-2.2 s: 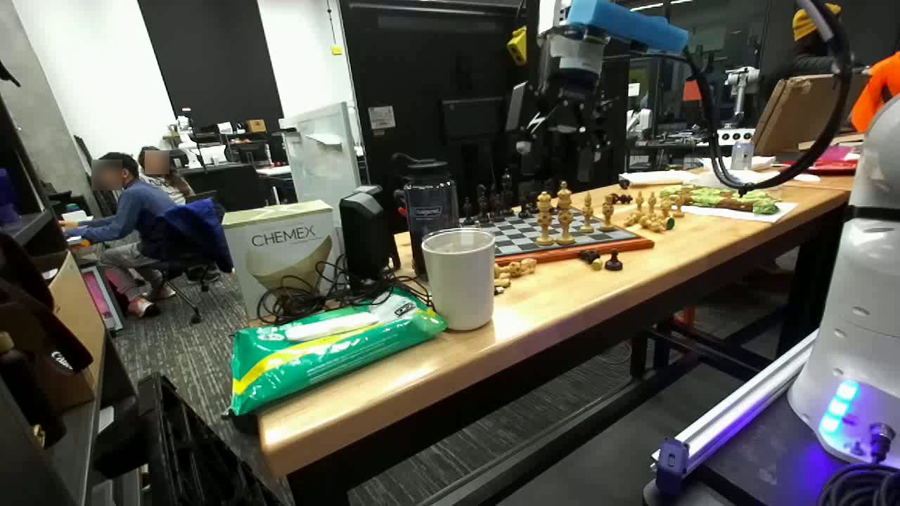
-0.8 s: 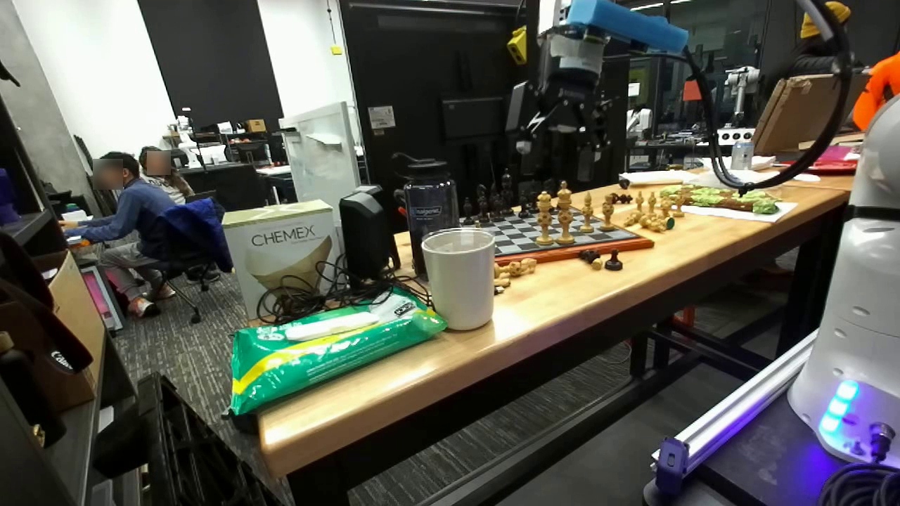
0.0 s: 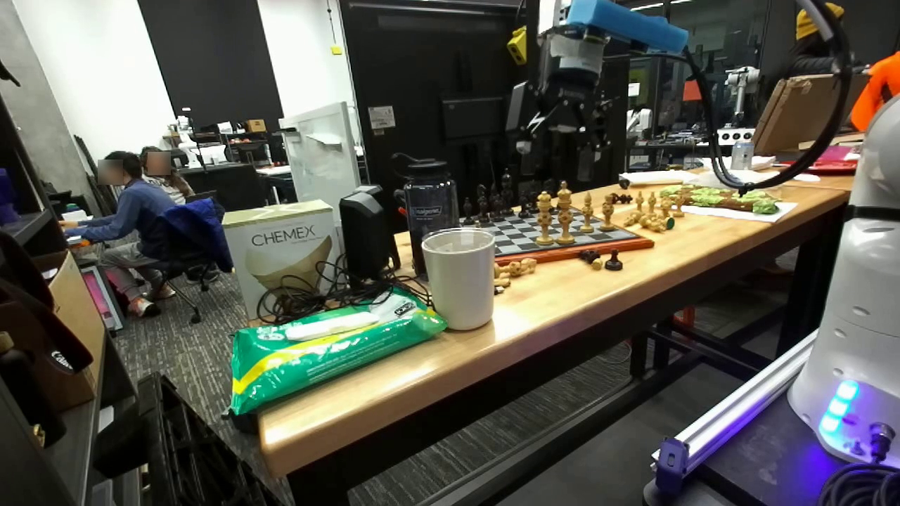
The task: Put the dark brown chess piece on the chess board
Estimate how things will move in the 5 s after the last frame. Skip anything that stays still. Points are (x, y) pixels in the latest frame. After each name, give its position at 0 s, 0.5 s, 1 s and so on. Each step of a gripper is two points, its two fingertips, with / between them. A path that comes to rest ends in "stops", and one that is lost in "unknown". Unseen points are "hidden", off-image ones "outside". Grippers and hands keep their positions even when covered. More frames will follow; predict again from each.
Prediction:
gripper: (582, 185)/(531, 180) (582, 185)/(531, 180) (582, 185)/(531, 180) (582, 185)/(531, 180) (582, 185)/(531, 180) (579, 153)/(534, 146) (594, 118)/(556, 117) (595, 115)/(559, 118) (595, 116)/(559, 120) (615, 126)/(577, 127) (614, 148)/(579, 147)

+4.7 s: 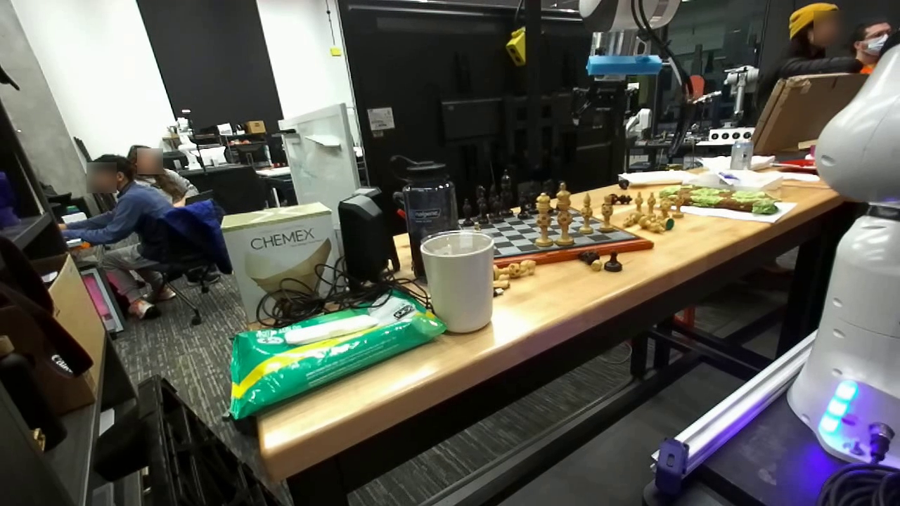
dark brown chess piece: (612, 201) (612, 201) (612, 201) (612, 201) (612, 201) (612, 201) (611, 201) (610, 201) (609, 201) (596, 190) (583, 177)
gripper: (616, 136)/(580, 136) (614, 147)/(578, 147) (614, 161)/(579, 159) (618, 185)/(584, 182) (624, 197)/(590, 195) (624, 207)/(591, 204) (620, 209)/(592, 207) (609, 212)/(600, 212) (607, 212)/(600, 211) (599, 199)/(591, 198) (586, 178)/(578, 175)

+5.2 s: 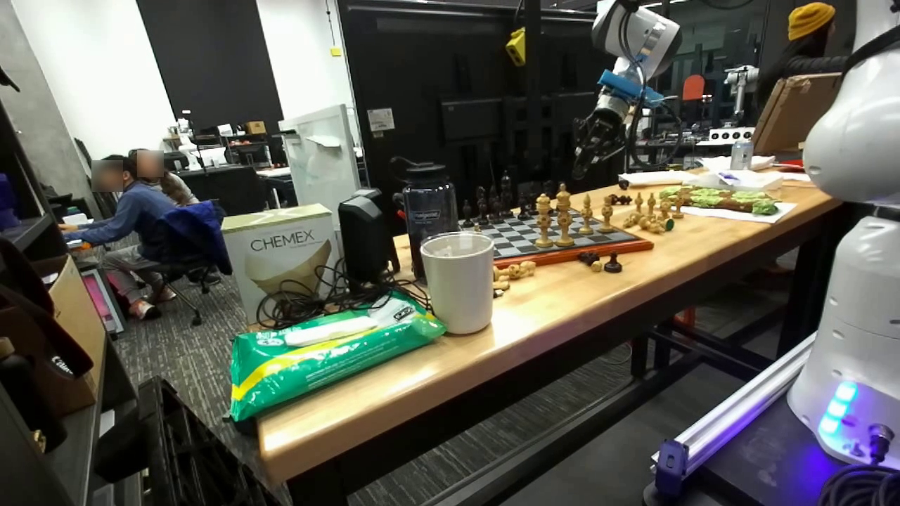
dark brown chess piece: (578, 171) (577, 174) (572, 187) (575, 191) (576, 195) (575, 199) (574, 202) stops
gripper: (584, 170)/(576, 167) (585, 165)/(578, 161) (581, 180)/(574, 176) (580, 189)/(573, 185) (584, 189)/(577, 186) (582, 194)/(574, 191) (580, 201)/(573, 197) (580, 205)/(573, 201) (580, 204)/(573, 201) (580, 195)/(572, 191) (580, 195)/(573, 192)

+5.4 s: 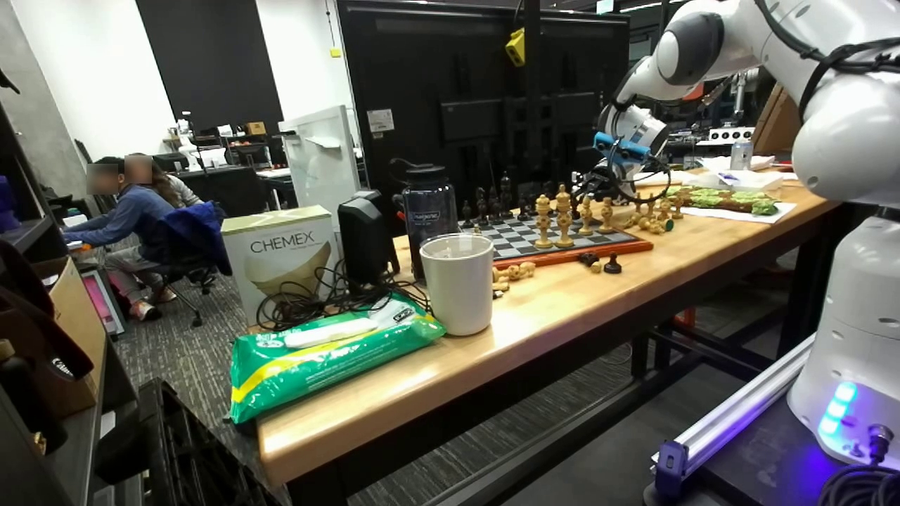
gripper: (579, 200)/(572, 196) (584, 200)/(568, 194) (594, 198)/(562, 186) (600, 194)/(566, 183) (598, 179)/(564, 173) (598, 175)/(565, 169) (595, 179)/(563, 175) (594, 188)/(562, 185) (596, 183)/(564, 181) (596, 192)/(565, 191) (597, 193)/(566, 193)

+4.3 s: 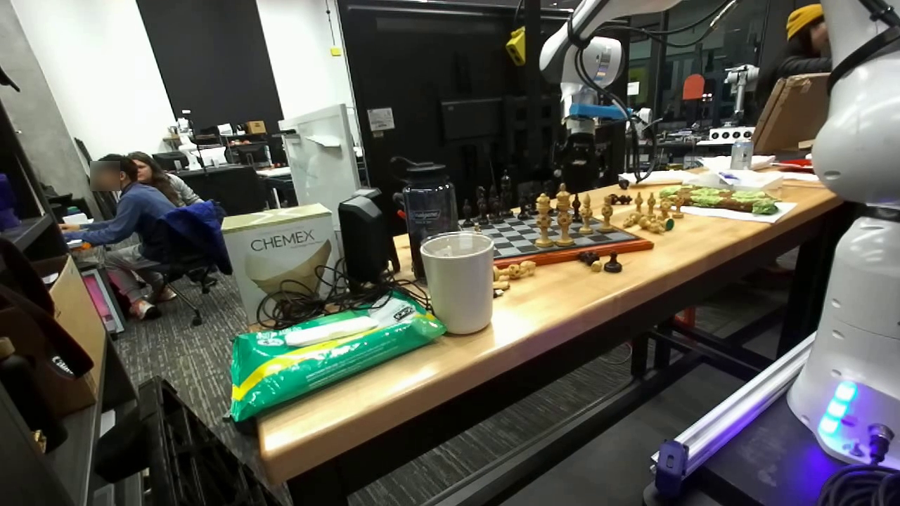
dark brown chess piece: (575, 208) (575, 208) (575, 208) (575, 208) (575, 208) (575, 208) (575, 208) (574, 207) (570, 202) (559, 195) (543, 193)
gripper: (595, 188)/(564, 187) (597, 192)/(565, 192) (598, 197)/(566, 197) (596, 210)/(564, 211) (595, 210)/(564, 213) (599, 209)/(567, 215) (591, 215)/(575, 219) (585, 218)/(577, 219) (580, 214)/(572, 216) (568, 205)/(560, 207) (551, 203)/(544, 205)

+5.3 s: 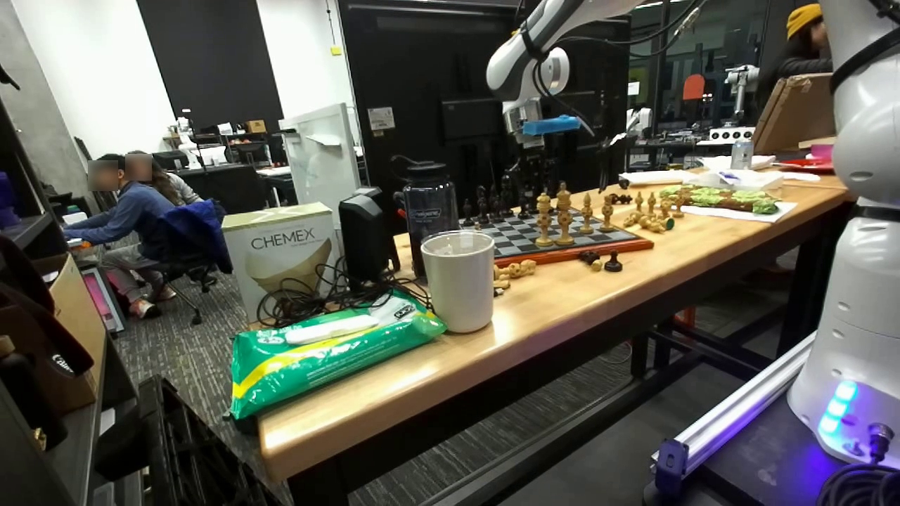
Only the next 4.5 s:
gripper: (542, 205)/(536, 207) (532, 208)/(525, 210) (528, 209)/(521, 211) (525, 214)/(519, 216) (525, 213)/(519, 215) (526, 210)/(520, 212) (525, 205)/(519, 207) stops

